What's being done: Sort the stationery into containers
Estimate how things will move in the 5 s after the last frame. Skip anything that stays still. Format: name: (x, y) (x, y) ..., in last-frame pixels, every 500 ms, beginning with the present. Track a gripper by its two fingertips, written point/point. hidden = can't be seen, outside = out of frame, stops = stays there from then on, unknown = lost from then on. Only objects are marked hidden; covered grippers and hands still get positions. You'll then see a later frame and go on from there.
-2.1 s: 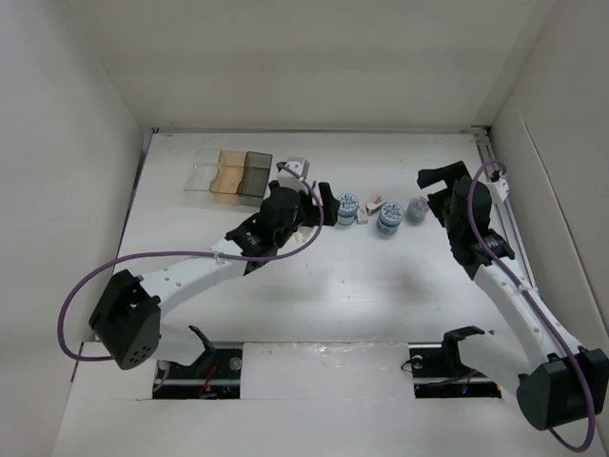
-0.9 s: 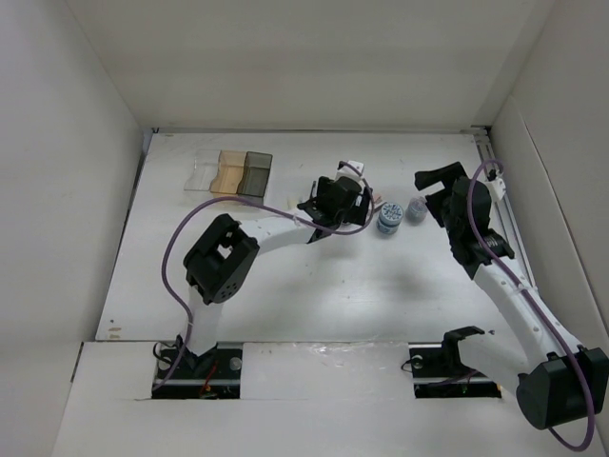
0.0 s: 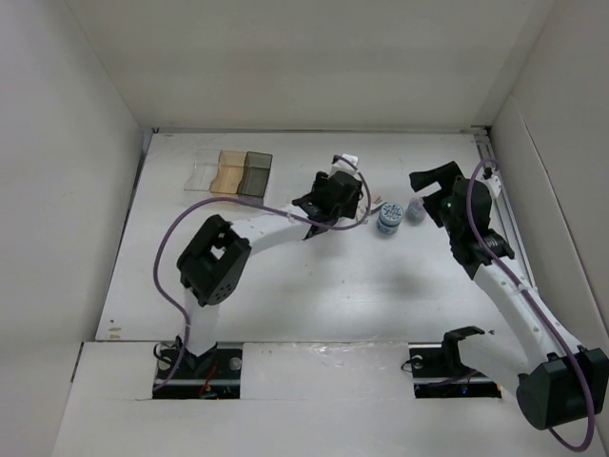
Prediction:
robot's left gripper: (327, 196)/(347, 201) (229, 146)/(248, 135) (191, 151)/(208, 138) (192, 153)/(208, 142) (191, 158)/(210, 146) (202, 149)/(224, 136) (350, 182)/(382, 186) (375, 197)/(407, 208) (376, 205)/(405, 218) (381, 212)/(399, 221) (374, 185)/(396, 193)
robot's right gripper: (413, 174)/(429, 198) (408, 175)/(424, 198) (395, 179)/(412, 201) (393, 181)/(410, 201) (392, 181)/(409, 202) (399, 181)/(413, 197) (438, 162)/(451, 185) (441, 165)/(455, 190) stops

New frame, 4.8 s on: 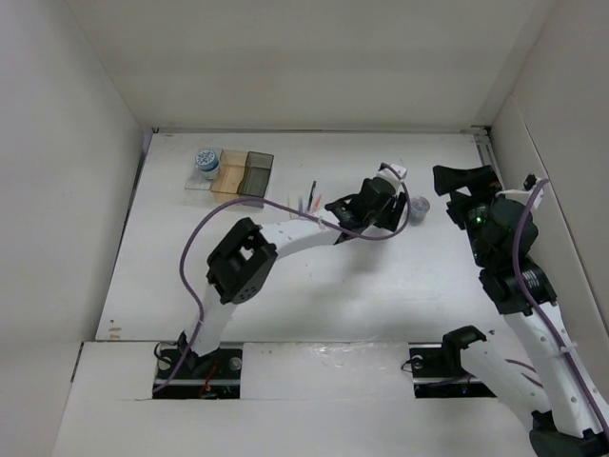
robot's left gripper: (378, 207)/(397, 216) (299, 156)/(322, 153) (193, 164)/(210, 151) (191, 174)/(208, 162) (189, 176)/(206, 165) (187, 165)/(207, 150) (354, 168)/(380, 169) (392, 197)/(423, 207) (403, 201)/(431, 212) (408, 205)/(431, 214) (411, 204)/(427, 211)
robot's right gripper: (437, 167)/(453, 190) (431, 171)/(446, 194) (417, 174)/(433, 195) (415, 174)/(431, 195) (412, 175)/(429, 196) (412, 176)/(428, 196) (433, 171)/(445, 190) (440, 155)/(454, 180) (433, 157)/(447, 180) (428, 157)/(443, 179) (428, 160)/(443, 181)

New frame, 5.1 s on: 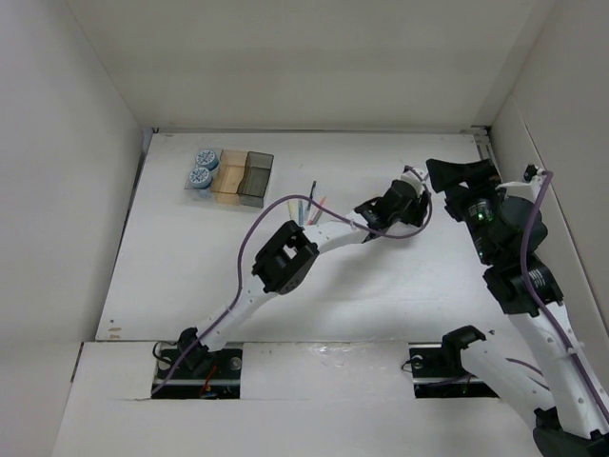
robot's left gripper: (409, 205)/(425, 212) (388, 173)/(407, 178) (242, 141)/(259, 134) (221, 152)/(237, 143) (225, 161)/(240, 153) (220, 163)/(243, 151) (289, 147)/(302, 143) (357, 195)/(382, 203) (366, 192)/(389, 204) (372, 203)/(382, 209) (373, 201)/(382, 206)
robot's right gripper: (430, 160)/(445, 181) (448, 161)/(459, 180) (416, 181)/(416, 181) (399, 186)/(403, 189) (396, 185)/(401, 190) (396, 183)/(406, 192) (409, 185)/(409, 185) (419, 176)/(428, 189) stops

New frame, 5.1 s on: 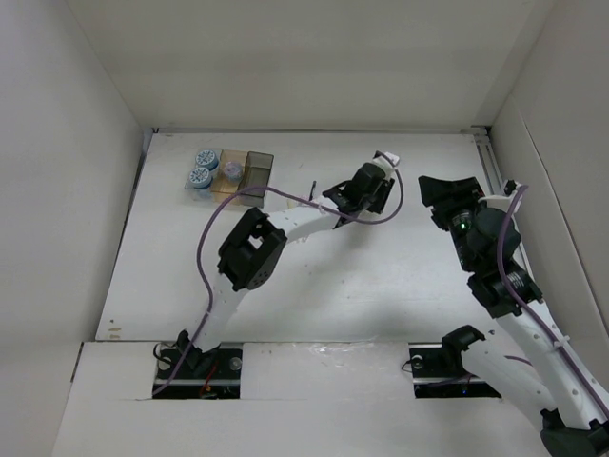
robot's left gripper: (374, 195)/(383, 200) (284, 161)/(294, 159) (229, 180)/(238, 175) (222, 180)/(230, 175) (224, 179)/(233, 174) (231, 174)/(240, 169) (222, 182)/(234, 176) (245, 175)/(256, 170) (366, 210)/(383, 212) (352, 215)/(370, 215) (355, 212)/(368, 212)
robot's right gripper: (422, 176)/(432, 191) (420, 178)/(430, 192) (413, 179)/(424, 193) (411, 180)/(422, 193) (409, 180)/(421, 194) (409, 180)/(421, 194) (409, 180)/(421, 194) (417, 186)/(418, 188) (421, 179)/(432, 193) stops

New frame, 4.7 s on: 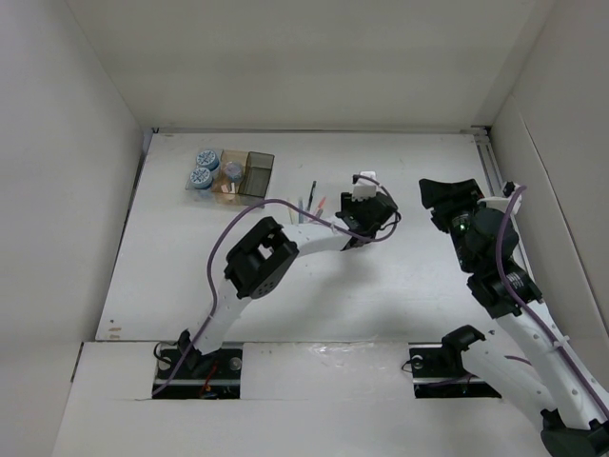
robot's left gripper: (350, 213)/(367, 213) (354, 211)/(365, 211) (348, 215)/(363, 215) (352, 215)/(356, 215) (285, 165)/(290, 163) (229, 173)/(233, 170) (223, 186)/(230, 180) (219, 186)/(237, 171) (254, 177)/(260, 173) (295, 216)/(301, 215) (288, 219)/(295, 217)
robot's right gripper: (423, 179)/(433, 194) (422, 180)/(432, 194) (420, 180)/(430, 194) (419, 180)/(430, 194) (418, 181)/(428, 194) (412, 182)/(422, 195) (407, 183)/(419, 196) (399, 183)/(413, 197) (400, 193)/(400, 193) stops

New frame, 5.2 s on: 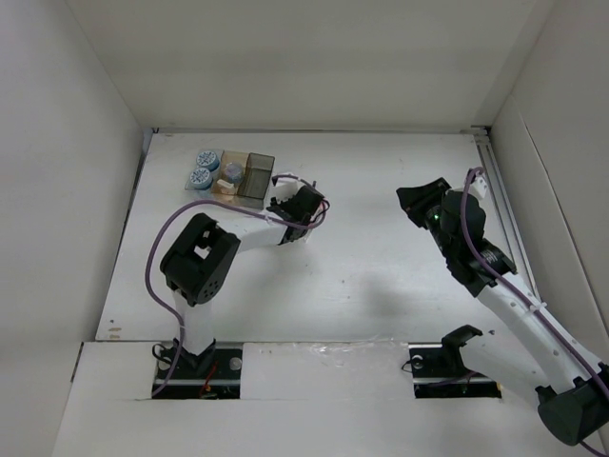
yellow highlighter: hidden hidden hidden hidden (258, 162) (255, 171) (257, 178) hidden (259, 183) stops
robot's left gripper: (286, 220)/(294, 217) (289, 222)/(293, 221) (289, 203)/(292, 202) (250, 145)/(253, 144) (260, 158)/(263, 159) (254, 172)/(257, 173) (252, 176)/(261, 178) (301, 182)/(306, 182) (298, 220)/(304, 220) (296, 224)/(302, 224) (294, 220)/(297, 220)

